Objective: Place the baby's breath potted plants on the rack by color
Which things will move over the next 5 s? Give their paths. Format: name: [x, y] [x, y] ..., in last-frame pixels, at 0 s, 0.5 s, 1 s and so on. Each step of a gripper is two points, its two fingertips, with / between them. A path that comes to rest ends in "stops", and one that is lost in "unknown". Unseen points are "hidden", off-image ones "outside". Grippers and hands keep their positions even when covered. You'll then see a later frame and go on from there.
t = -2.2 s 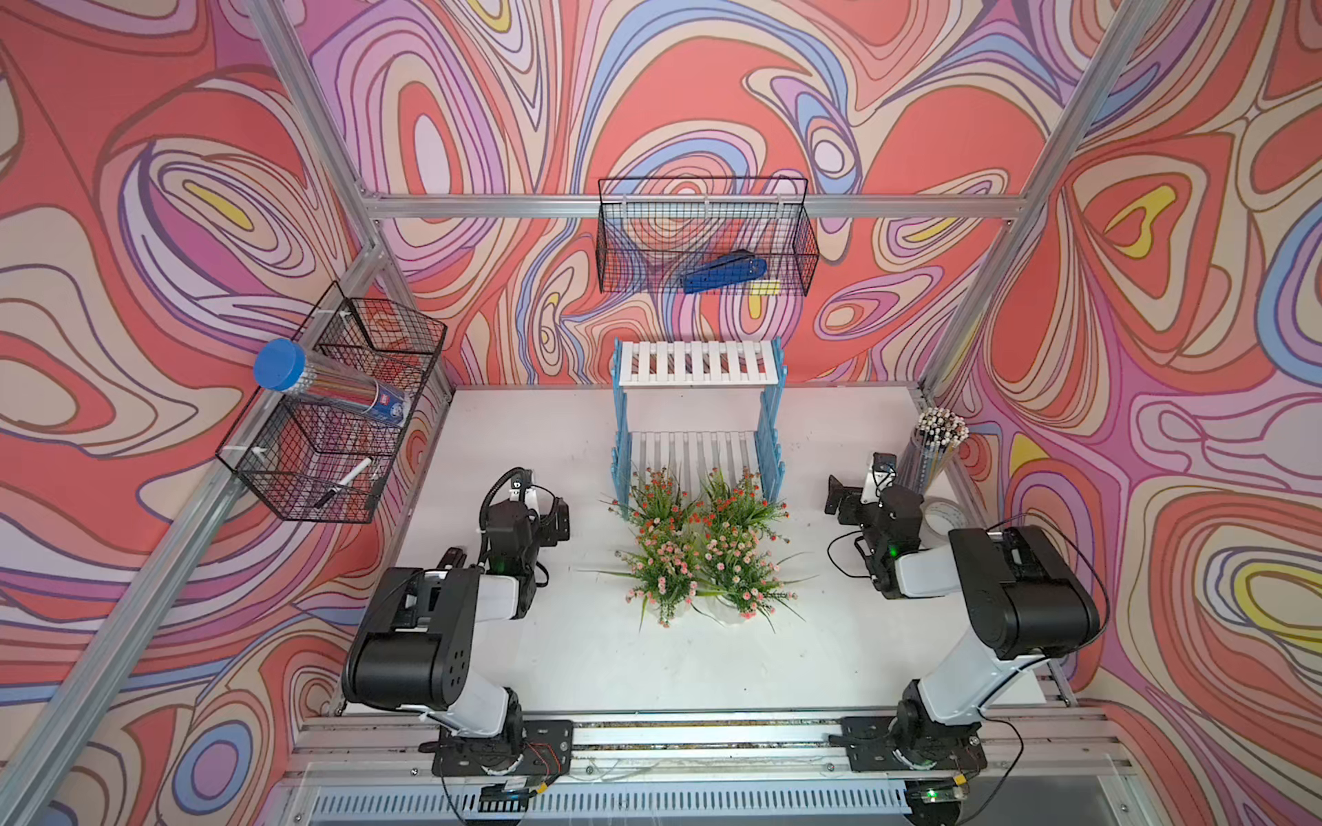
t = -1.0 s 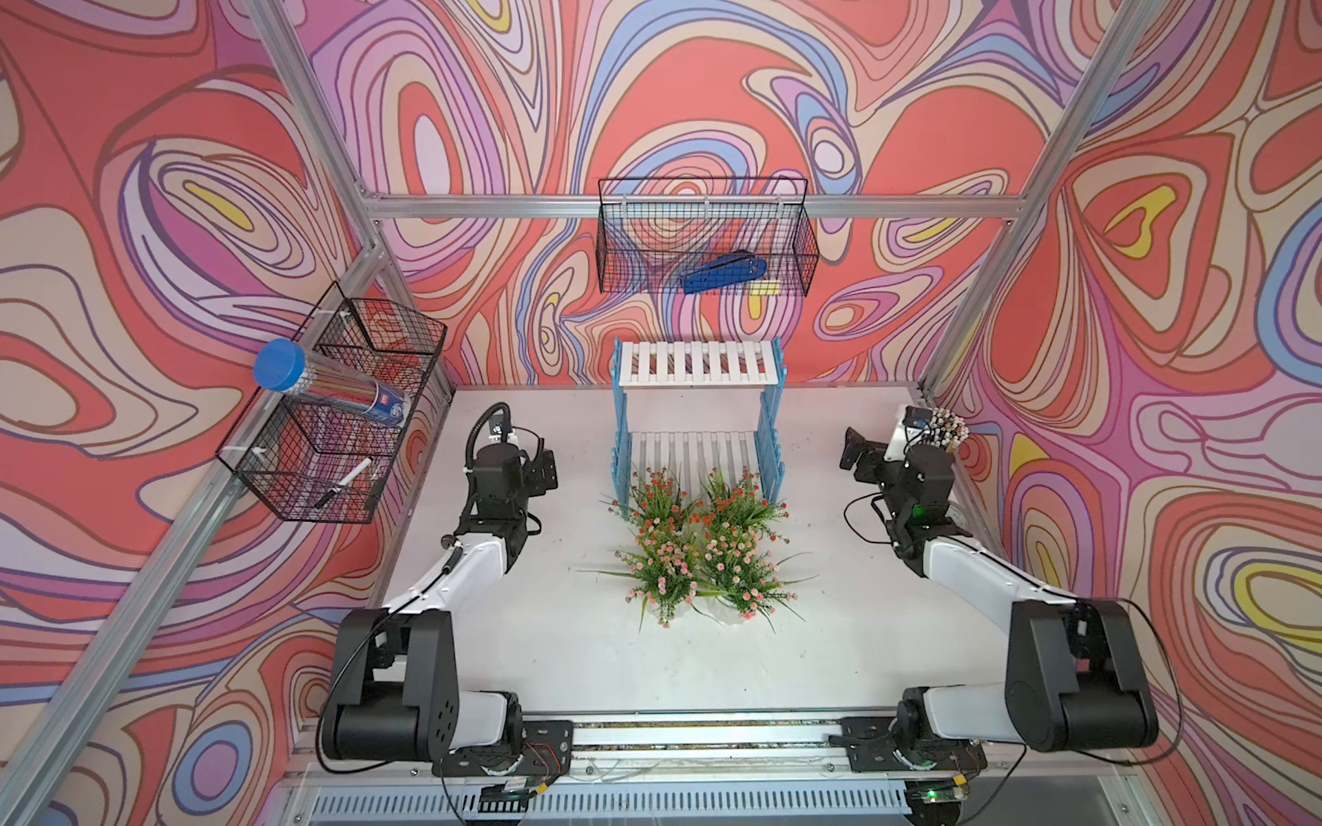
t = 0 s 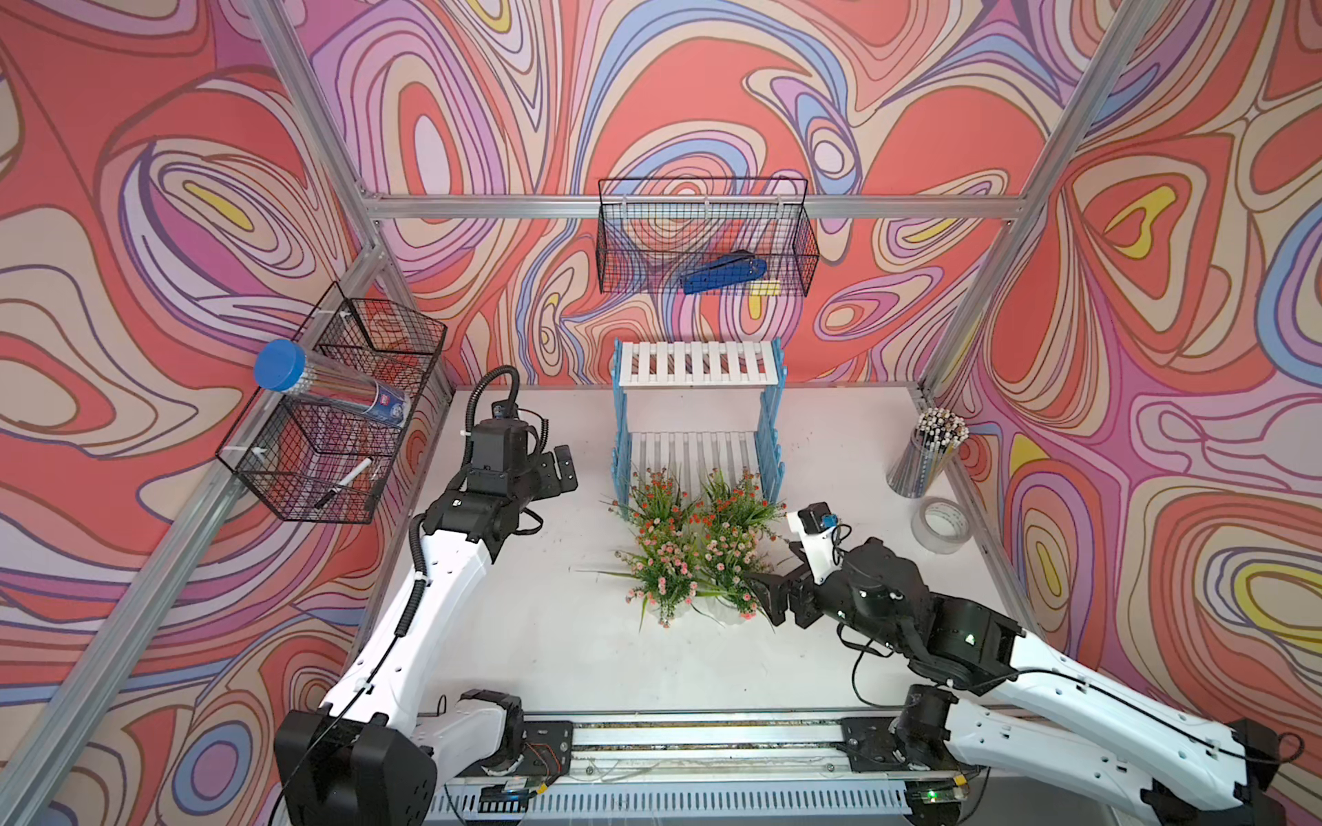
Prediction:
pink baby's breath in white pot: [735, 578] [735, 578] [735, 578] [735, 578] [734, 577] [728, 572] [723, 570] [729, 573] [743, 560] [740, 477] [726, 367]
robot's right gripper: [745, 573]/[789, 545] [736, 643]/[781, 613] [720, 643]/[765, 617] [732, 629]/[780, 608] [719, 608]/[767, 589] [703, 587]/[748, 567] [696, 581]/[739, 562] [710, 589]/[751, 571] [725, 593]/[767, 574] [722, 534]/[772, 514] [702, 388]/[755, 372]

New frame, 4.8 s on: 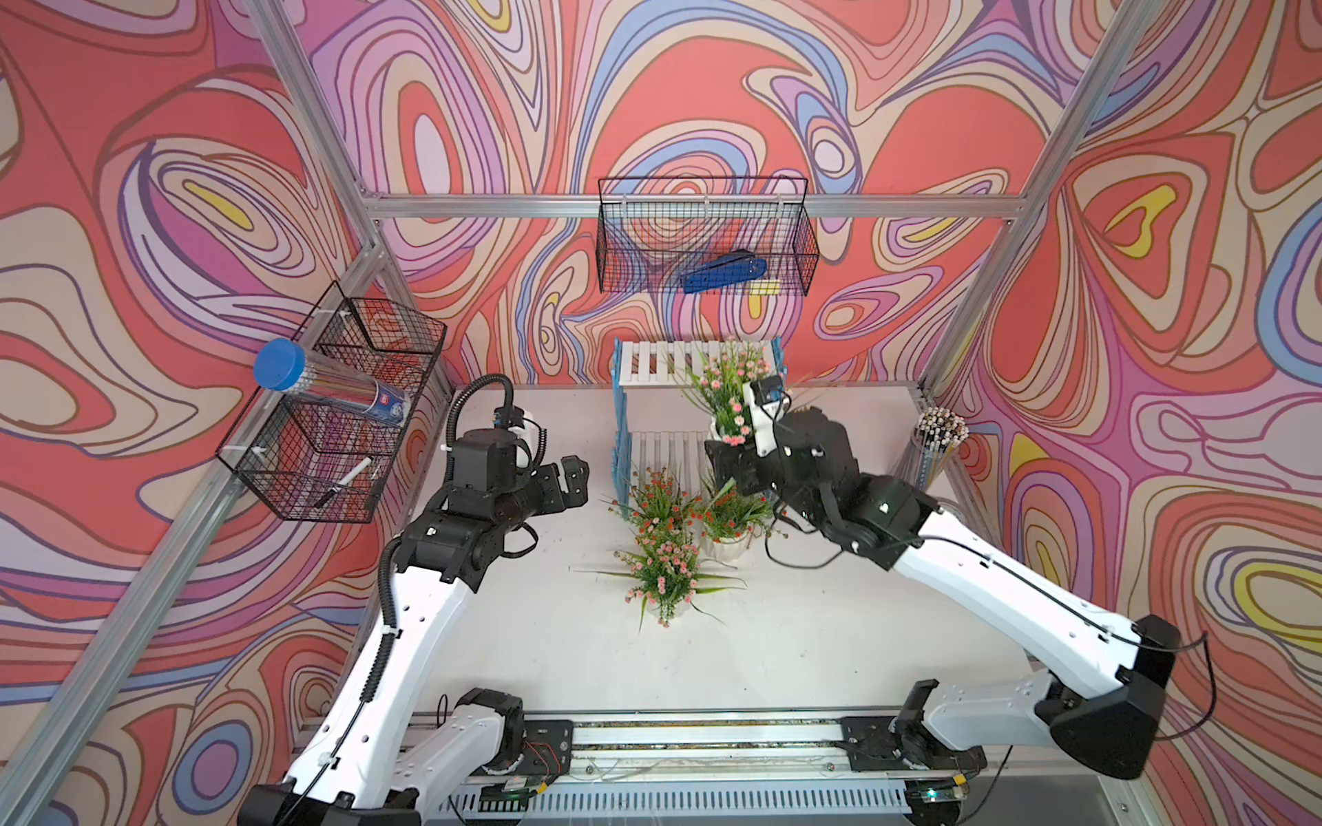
pink baby's breath in white pot: [729, 403] [721, 314] [723, 310] [725, 312] [731, 316] stops
robot's right gripper: [708, 443]/[761, 425] [702, 352]/[752, 339] [705, 345]/[753, 332] [704, 345]/[753, 333] [708, 348]/[758, 336] [719, 362]/[769, 348] [725, 482]/[769, 452] [696, 640]/[732, 598] [659, 633]/[698, 596] [652, 619]/[691, 585] [649, 602]/[688, 571]

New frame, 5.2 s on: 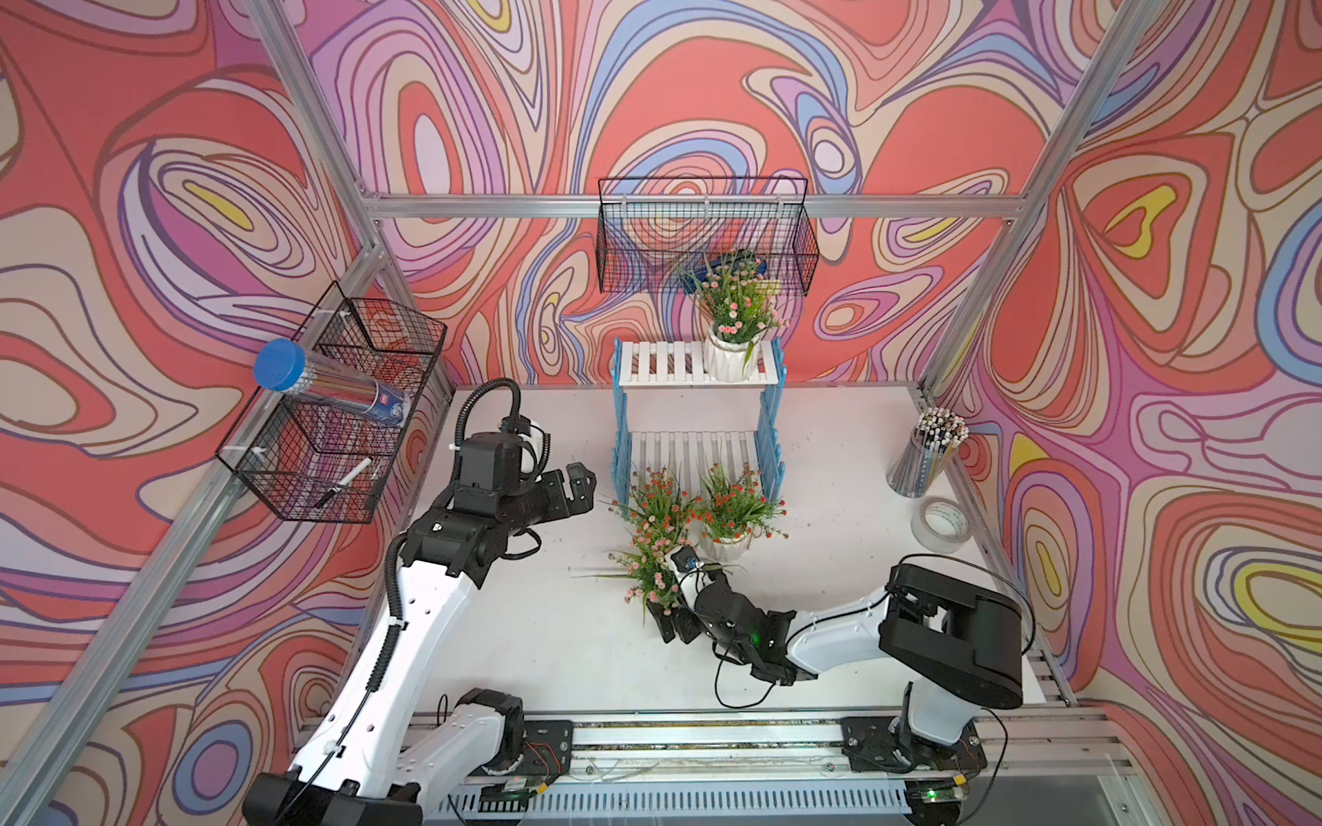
pink baby's breath in white pot: [659, 574] [658, 574] [659, 571] [659, 536] [646, 435] [630, 352] [634, 325] [644, 318] stops
robot's left gripper: [542, 490]/[594, 478] [550, 496]/[601, 485] stops
robot's right gripper: [646, 600]/[685, 569] [641, 597]/[679, 566] [649, 599]/[685, 568] [646, 577]/[685, 542] [630, 469]/[675, 441] [605, 388]/[650, 366] [621, 360]/[667, 341] [626, 357]/[670, 339] [630, 352]/[675, 335] stops

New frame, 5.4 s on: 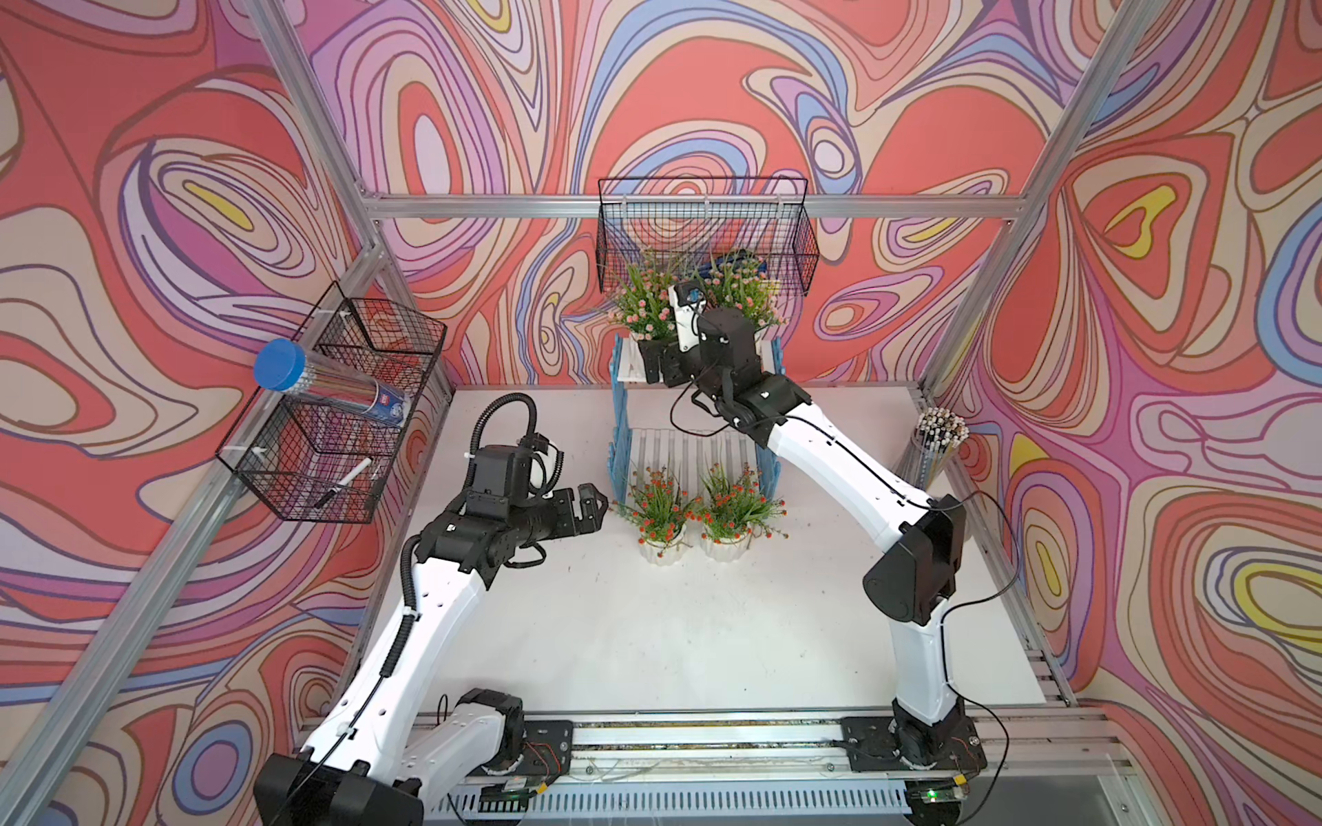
red baby's breath in white pot: [659, 516] [659, 516] [659, 516] [659, 516] [661, 514] [665, 512] [665, 510] [664, 512] [662, 490] [666, 462] [669, 449]
robot's left gripper: [557, 511]/[606, 503] [579, 540]/[630, 542] [611, 566]/[659, 583] [628, 555]/[675, 573] [644, 535]/[690, 551] [644, 522]/[690, 538] [649, 514]/[692, 533] [649, 517]/[689, 537] [645, 507]/[688, 523] [657, 473]/[702, 486] [656, 458]/[699, 468]
robot's right gripper: [640, 342]/[690, 326] [626, 408]/[679, 384] [701, 508]/[754, 489] [716, 512]/[770, 496] [714, 513]/[768, 496] [709, 517]/[762, 500] [705, 521]/[758, 503] [705, 522]/[757, 504] [714, 521]/[767, 504] [730, 521]/[784, 505] [735, 523]/[789, 507]

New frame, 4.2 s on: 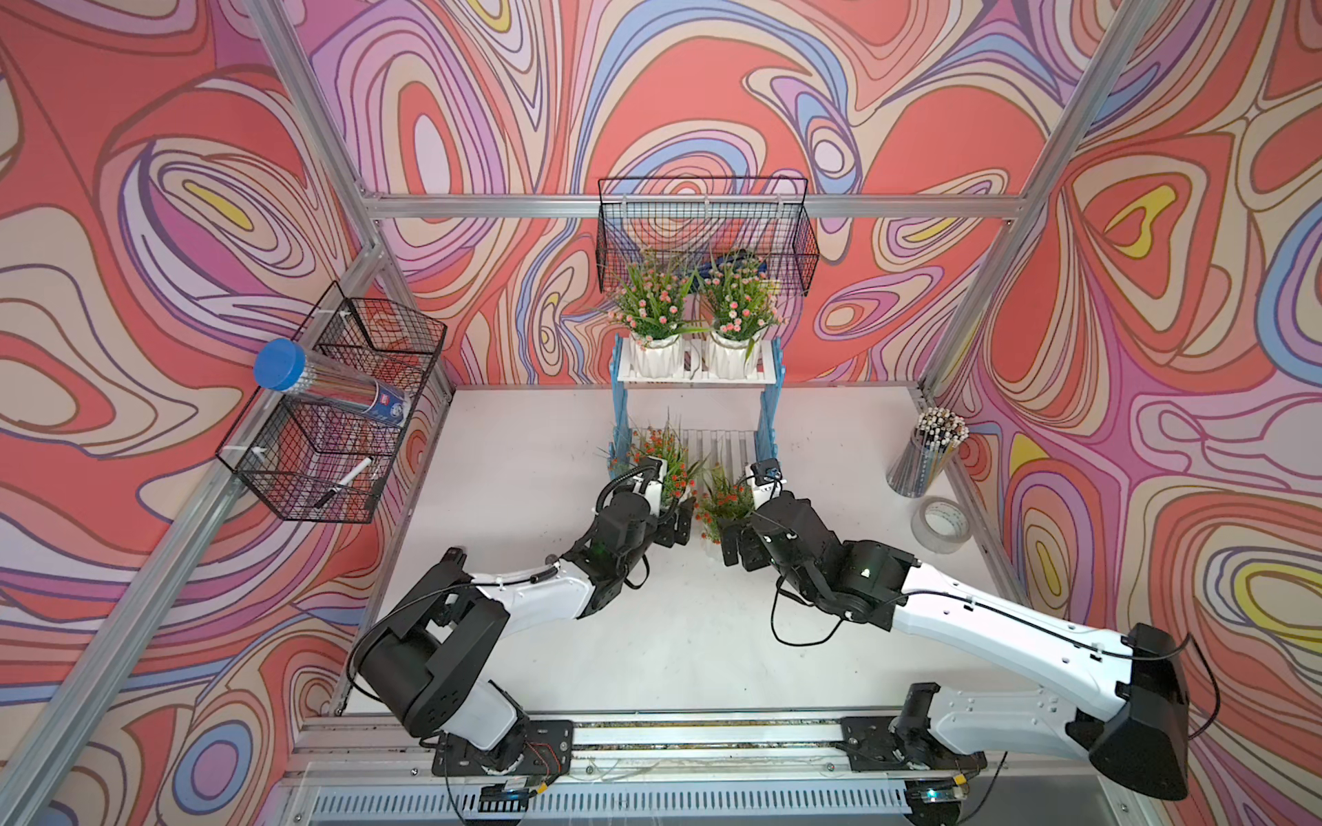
red baby's breath in white pot: [663, 473] [668, 455] stops
robot's left gripper: [649, 485]/[694, 500] [658, 467]/[702, 478] [651, 460]/[694, 468] [652, 458]/[694, 466] [649, 459]/[692, 466] [645, 458]/[690, 464] [640, 496]/[687, 507] [668, 562]/[711, 587] [701, 523]/[746, 544] [710, 511]/[755, 530] [708, 519]/[753, 536]
robot's right gripper: [719, 520]/[772, 504] [734, 523]/[788, 507] [733, 524]/[788, 507] [730, 523]/[784, 507] [730, 523]/[784, 507] [731, 522]/[785, 506] [732, 518]/[787, 502] [731, 506]/[787, 490] [734, 507]/[790, 491] stops

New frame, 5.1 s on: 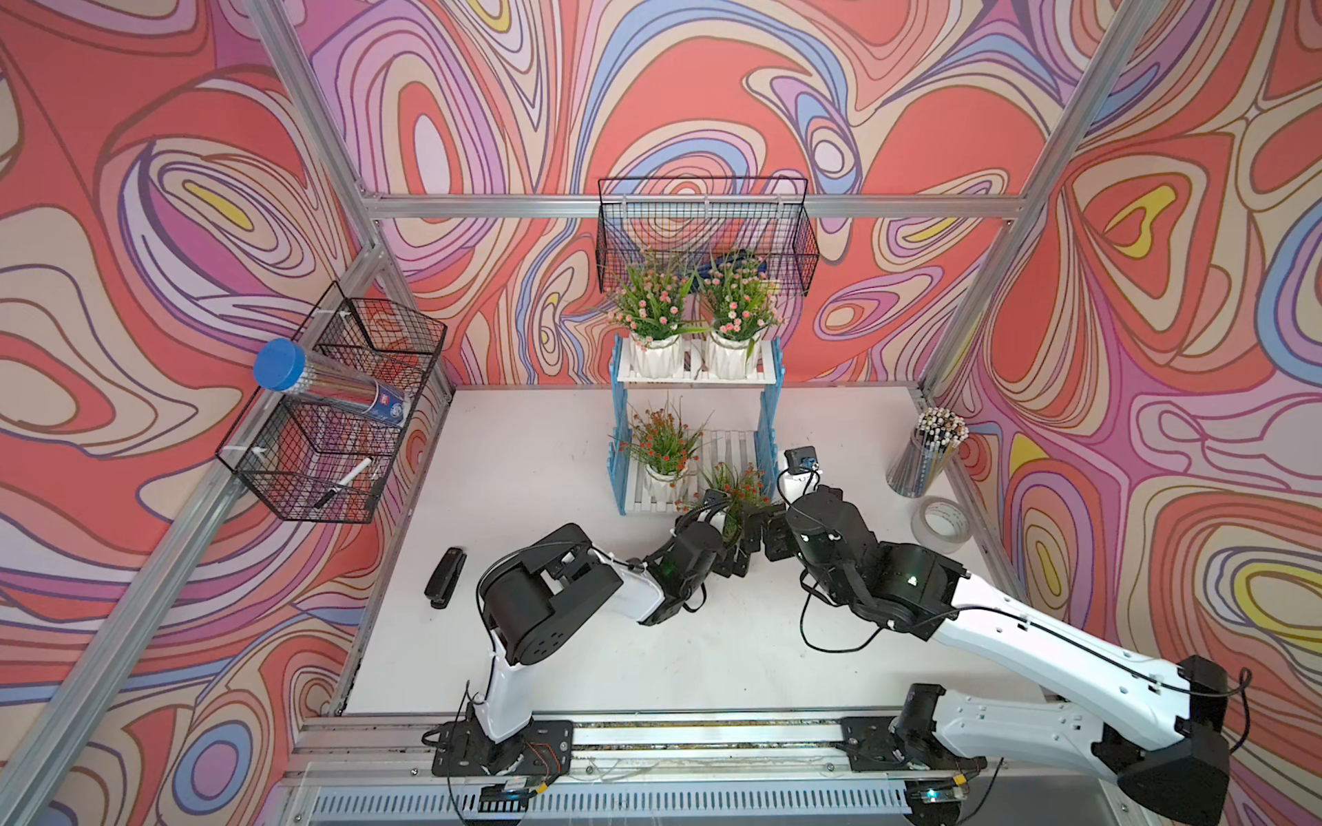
red baby's breath in white pot: [735, 508] [732, 509] [723, 512] [744, 483] [737, 452] stops
robot's left gripper: [708, 519]/[753, 536] [711, 517]/[750, 533] [701, 522]/[743, 539] [715, 493]/[758, 511] [707, 462]/[749, 475] [714, 459]/[755, 473] [709, 465]/[754, 479] [699, 504]/[747, 520] [591, 502]/[647, 505] [498, 508]/[552, 504] [511, 511]/[560, 510]
robot's right gripper: [742, 502]/[799, 488] [746, 504]/[804, 491] [749, 503]/[807, 491] [759, 503]/[818, 491] [765, 506]/[825, 494] [766, 506]/[826, 494] [771, 507]/[831, 497] [778, 512]/[838, 501] [811, 465]/[868, 468] [844, 472]/[895, 477] [834, 491]/[879, 494]

